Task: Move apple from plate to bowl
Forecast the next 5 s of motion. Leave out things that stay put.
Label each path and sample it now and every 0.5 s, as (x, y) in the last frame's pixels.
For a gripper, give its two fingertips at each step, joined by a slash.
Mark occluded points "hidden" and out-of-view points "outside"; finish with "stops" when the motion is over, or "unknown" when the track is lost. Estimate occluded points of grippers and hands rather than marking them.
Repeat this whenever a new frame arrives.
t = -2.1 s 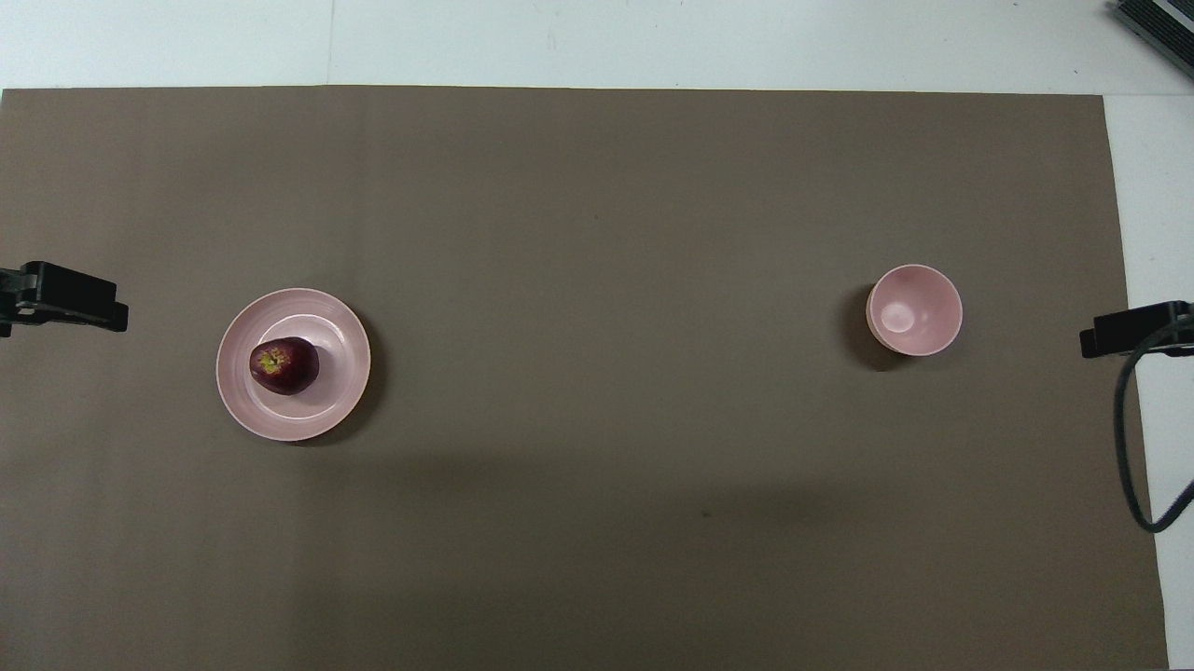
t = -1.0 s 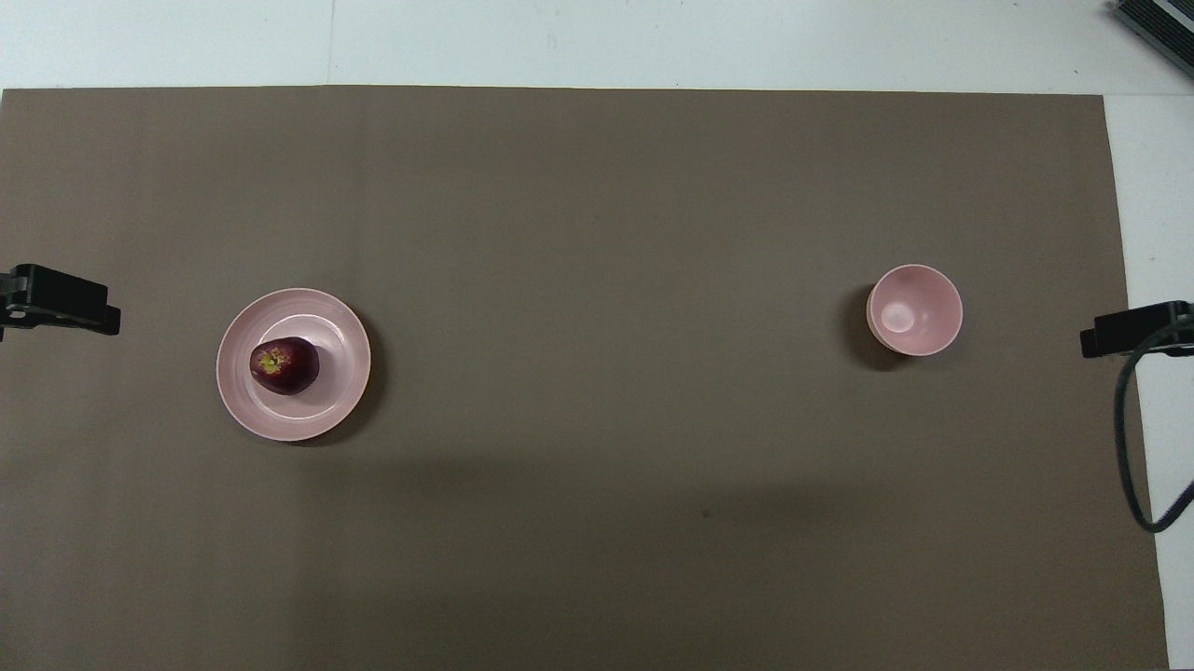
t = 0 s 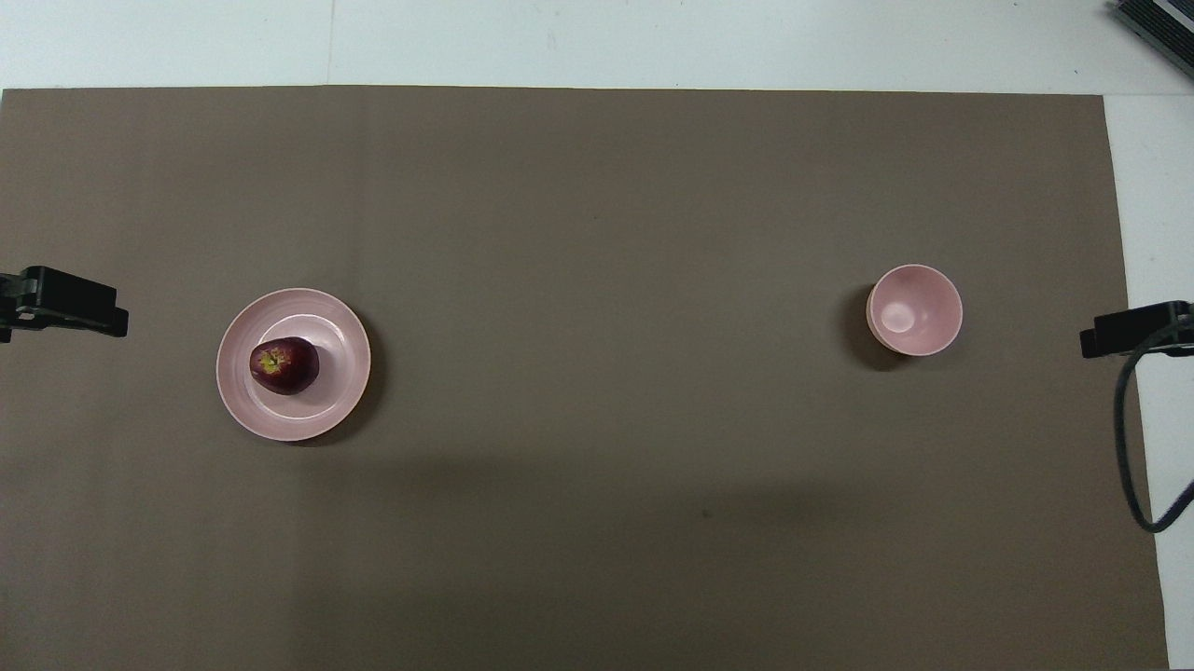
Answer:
robot's left gripper: (115, 322)/(4, 328) (143, 332)/(38, 338) (179, 331)/(83, 337) (214, 337)/(125, 342) (244, 342)/(160, 344) (268, 338)/(190, 340) (302, 342)/(229, 343) (316, 346)/(247, 347) (320, 359)/(252, 360) stops

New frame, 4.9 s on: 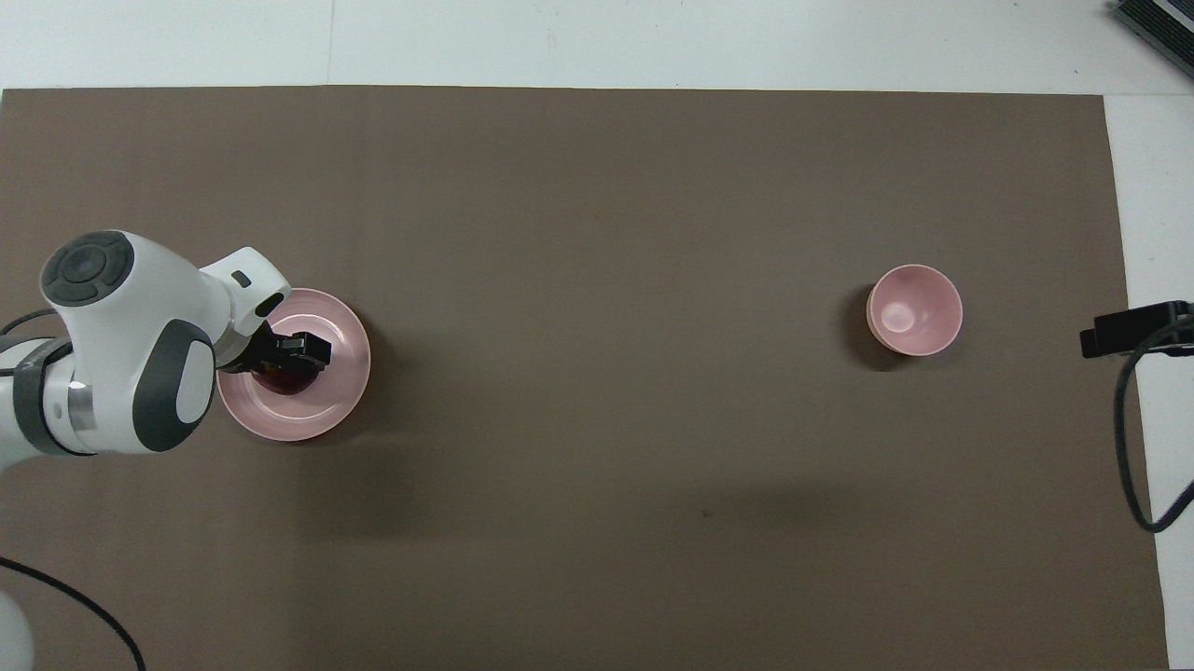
red apple: (284, 365) (282, 365) (278, 354) (289, 347) (281, 332) (214, 306) (159, 313) (138, 328) (283, 348) (444, 370) (566, 384)
robot's left gripper: (319, 360)/(253, 362) (314, 359)/(260, 361) (311, 346)/(257, 347) (322, 339)/(270, 344) (296, 305)/(238, 310) (220, 314)/(145, 314) (187, 313)/(106, 312) (196, 331)/(117, 329) (333, 340)/(267, 358) (488, 352)/(432, 387) (625, 366)/(577, 411)
robot's right gripper: outside/(1093, 344) outside/(1093, 344) outside/(1093, 344) outside/(1093, 344) outside/(1093, 344) outside/(1096, 348) (1175, 338)/(1073, 337) (1054, 317)/(982, 306) (961, 310)/(917, 282) (887, 309)/(879, 271) (868, 319)/(870, 291)

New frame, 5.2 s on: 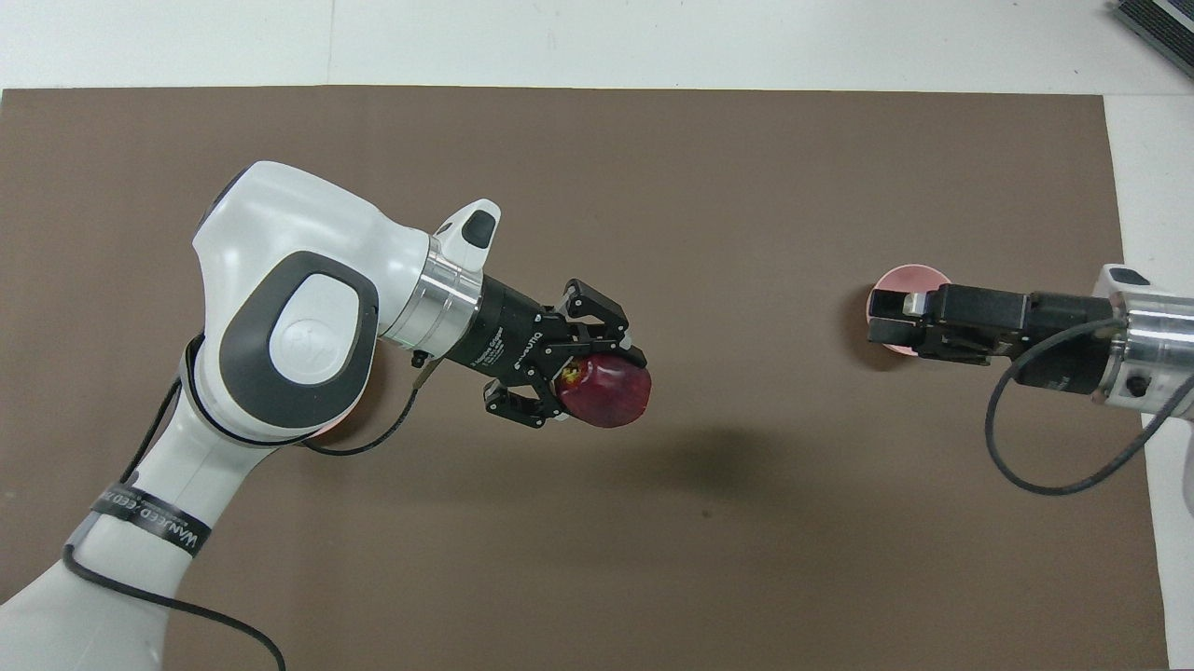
red apple: (603, 388) (694, 390) (788, 405) (851, 427) (873, 442) (886, 453) (886, 453) (885, 452) (886, 450) (884, 443) (894, 431)
robot's left gripper: (656, 362)/(611, 416) (746, 357)/(707, 426) (834, 361)/(799, 435) (893, 391)/(856, 467) (919, 413)/(880, 488) (919, 414)/(881, 489) (920, 415)/(882, 489) (919, 413)/(881, 488) (921, 399)/(884, 479) (904, 374)/(861, 463) (802, 321)/(756, 397)
robot's right gripper: (863, 339)/(865, 317) (846, 375)/(851, 360) (851, 402)/(862, 374) (853, 422)/(867, 393) (873, 443)/(893, 414) (877, 456)/(893, 431) (878, 459)/(893, 434) (875, 455)/(886, 433) (878, 448)/(887, 426) (880, 445)/(884, 424) (906, 437)/(895, 419)

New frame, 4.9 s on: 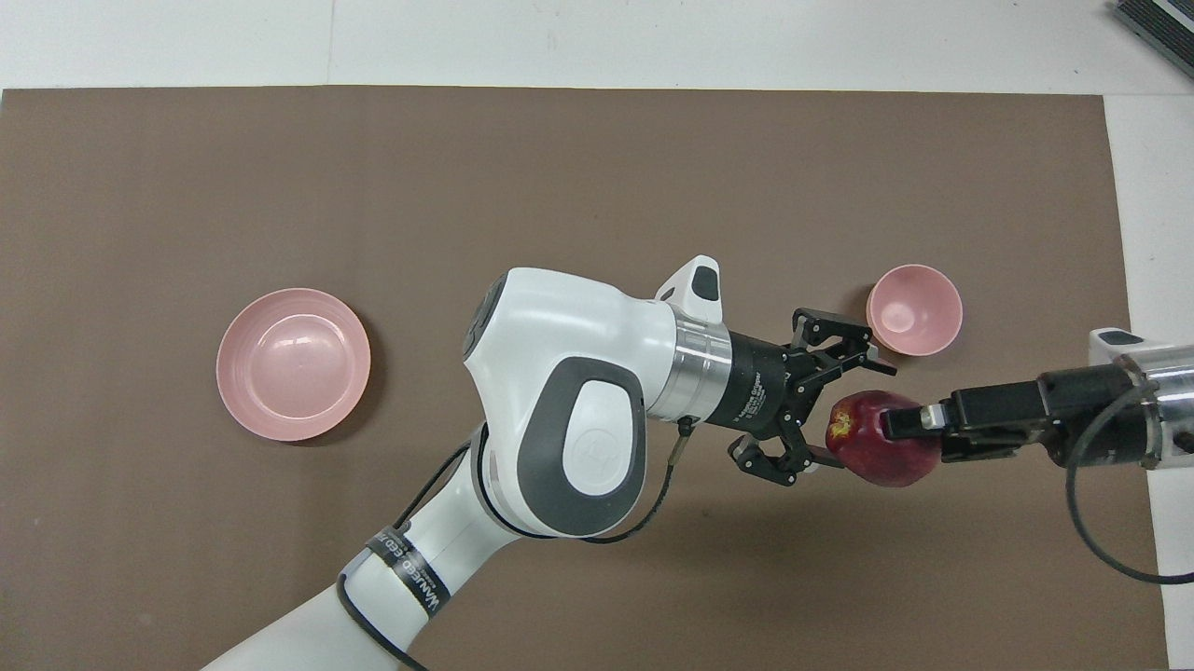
red apple: (882, 438) (929, 410) (975, 390) (987, 330) (961, 313) (935, 311) (924, 311) (913, 310) stops
robot's left gripper: (834, 336)/(788, 415) (707, 285)/(658, 348) (580, 250)/(522, 292) (438, 206)/(373, 232) (298, 151)/(226, 171) (216, 250)/(127, 262) (162, 308)/(62, 322) (167, 312)/(66, 326) (153, 331)/(46, 343) (153, 331)/(45, 343) (144, 331)/(36, 343)
robot's right gripper: (895, 441)/(889, 422) (958, 408)/(928, 393) (1032, 374)/(975, 371) (1027, 313)/(958, 325) (1003, 298)/(937, 319) (986, 287)/(921, 308) (971, 290)/(909, 312) (960, 293)/(899, 313) (952, 297)/(891, 315) (957, 295)/(887, 316) (958, 283)/(885, 300)

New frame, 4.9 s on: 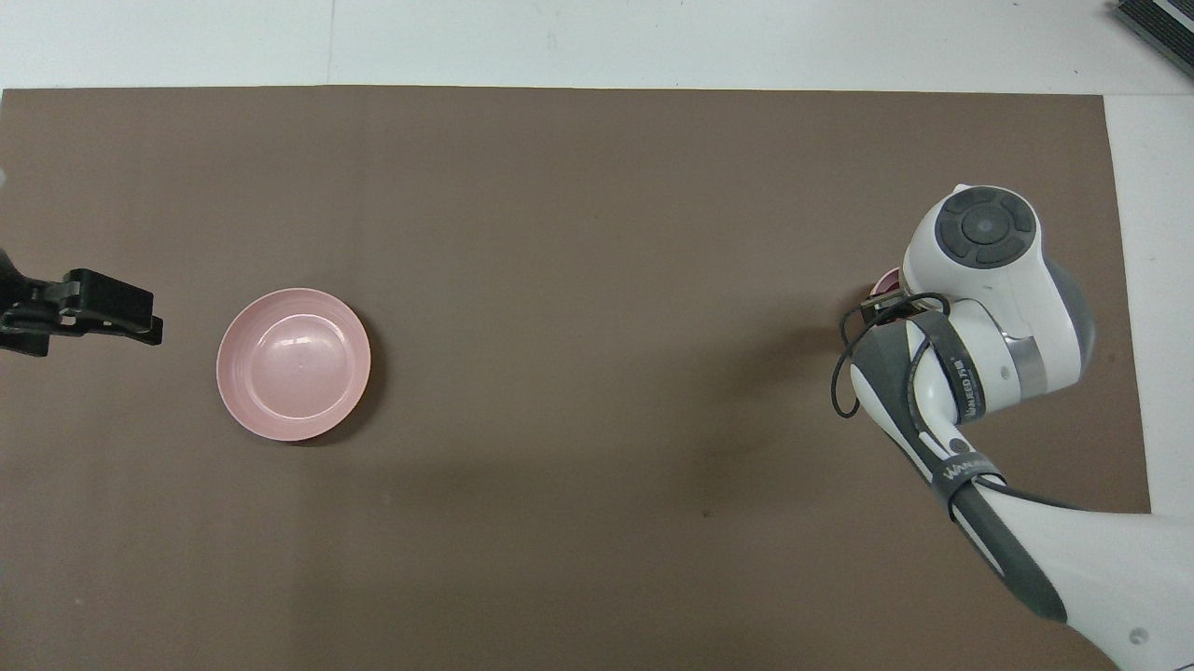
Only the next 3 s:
robot's right gripper: (957, 285)/(885, 303) (980, 268)/(899, 279) (1051, 324)/(956, 327) (1127, 364)/(1021, 367) (1186, 356)/(1078, 350) (1189, 354)/(1080, 349) outside/(1093, 354)

